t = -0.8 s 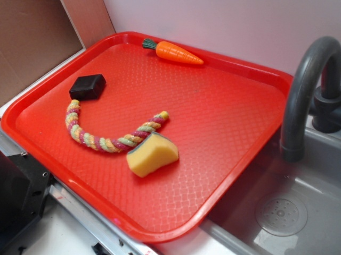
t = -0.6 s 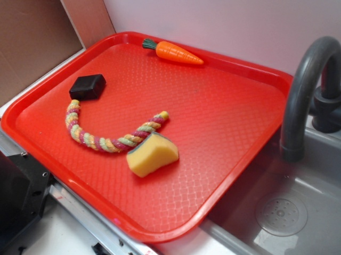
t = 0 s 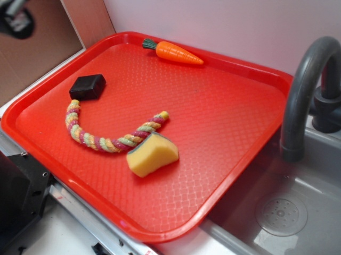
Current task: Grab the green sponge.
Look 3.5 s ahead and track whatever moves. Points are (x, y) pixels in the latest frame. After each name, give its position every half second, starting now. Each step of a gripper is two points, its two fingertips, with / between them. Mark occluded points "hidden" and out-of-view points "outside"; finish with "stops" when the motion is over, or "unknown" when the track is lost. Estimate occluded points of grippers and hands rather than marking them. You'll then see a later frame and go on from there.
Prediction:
yellow sponge with green pad: (153, 154) (153, 154) (153, 154) (153, 154) (151, 152) (149, 150) (147, 142) (119, 89)
robot's right gripper: (5, 25)/(35, 33) (77, 45)/(108, 58) (115, 89)/(140, 111) (135, 124)/(159, 150) (144, 142)/(166, 170) (150, 149)/(168, 169) (153, 149)/(163, 162) (127, 91)/(137, 95)

